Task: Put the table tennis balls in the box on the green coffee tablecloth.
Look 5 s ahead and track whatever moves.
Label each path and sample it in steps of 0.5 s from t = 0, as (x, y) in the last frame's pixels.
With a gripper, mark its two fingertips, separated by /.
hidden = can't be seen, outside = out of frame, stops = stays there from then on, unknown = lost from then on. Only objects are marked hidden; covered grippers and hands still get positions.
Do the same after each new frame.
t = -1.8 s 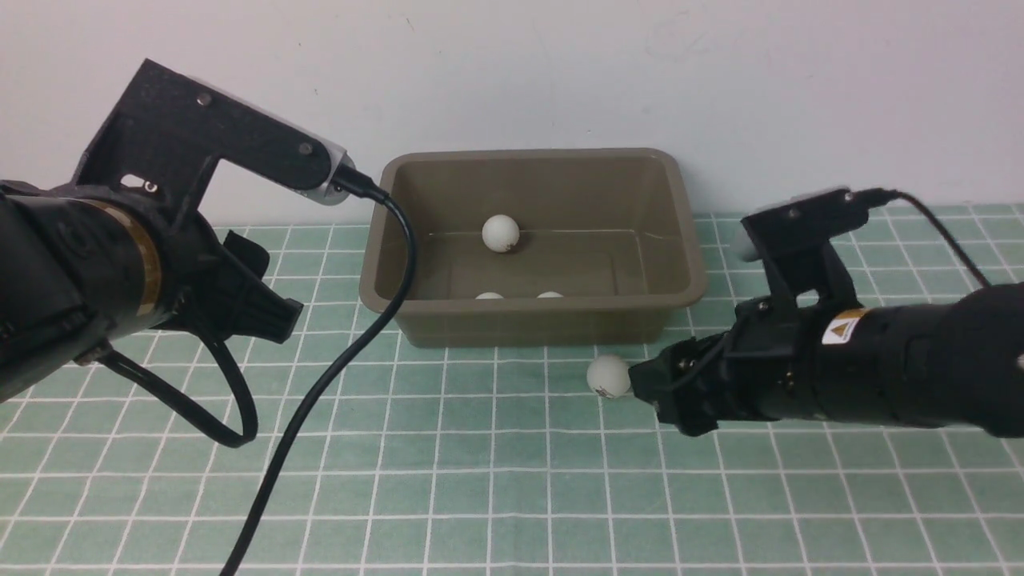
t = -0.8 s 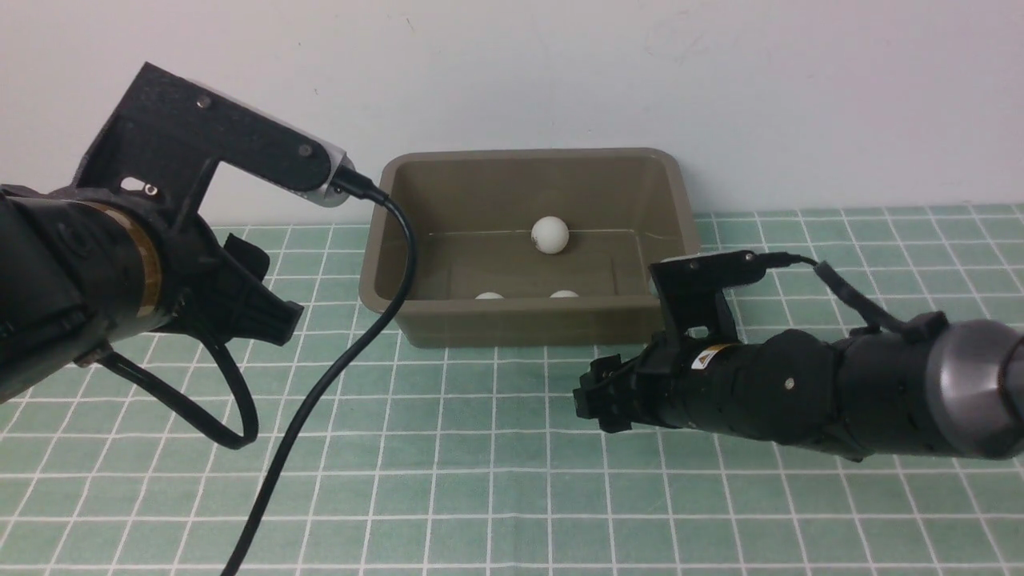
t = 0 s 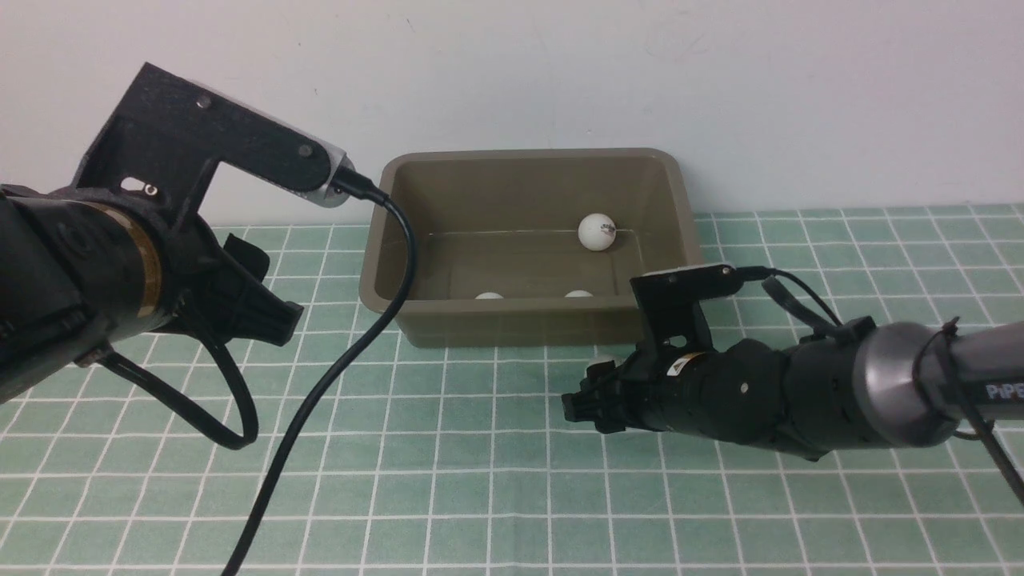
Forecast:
white table tennis ball: hidden (586, 368) (626, 250) (628, 262) (630, 275) (625, 259) (625, 243) (629, 250) (629, 264) stops
white table tennis ball with logo: (597, 232) (568, 235) (555, 235) (565, 235) stops
robot's left gripper: (182, 247)/(246, 275) (187, 256)/(251, 281) (186, 256)/(250, 282) (189, 255)/(252, 281) (207, 247)/(269, 272) (213, 255)/(276, 279) (214, 255)/(277, 278) (226, 257)/(289, 278) stops
robot's right gripper: (585, 330)/(616, 311) (629, 229)/(657, 212) (601, 222)/(643, 193) outside outside outside (1018, 526)/outside (1008, 533)/outside (986, 564)/outside outside (1019, 562)/outside

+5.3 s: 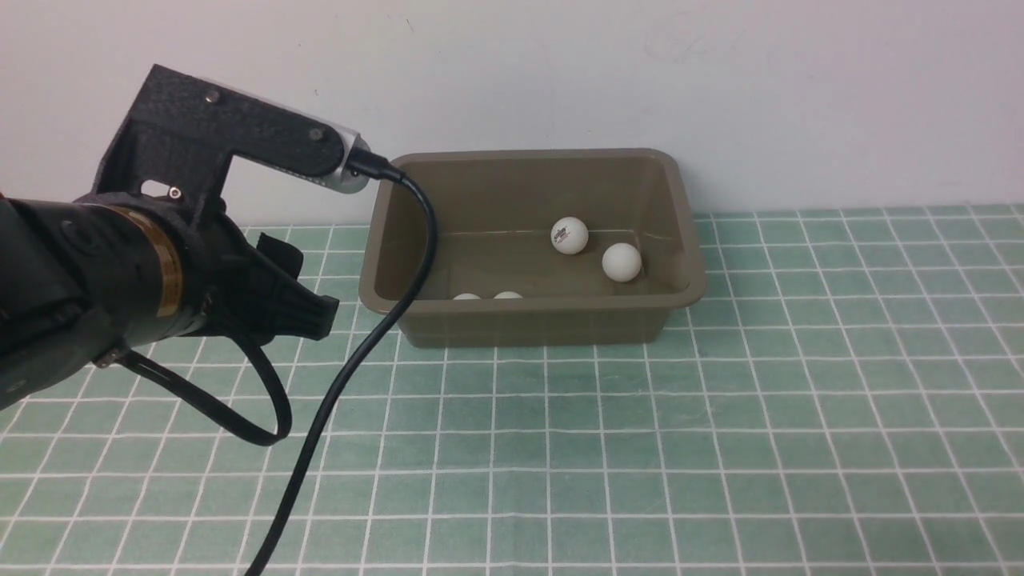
robot's left gripper: (227, 257)/(289, 278) (227, 257)/(289, 278) (227, 257)/(289, 278) (226, 259)/(289, 280) (122, 286)/(191, 299) outside/(43, 384) outside/(1, 514) outside outside outside outside/(46, 570)

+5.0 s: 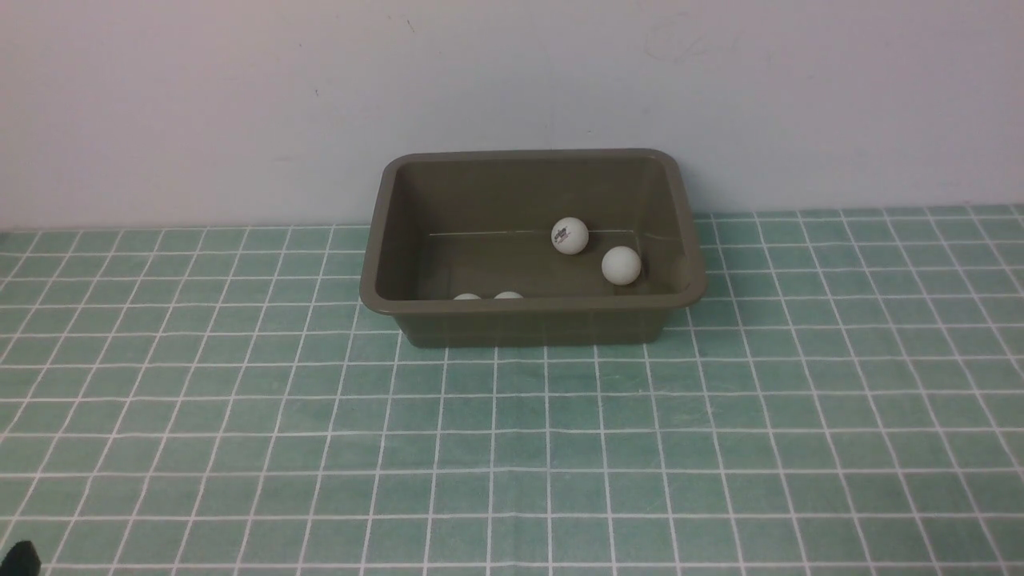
robot's left gripper: outside/(46, 570) outside outside stops

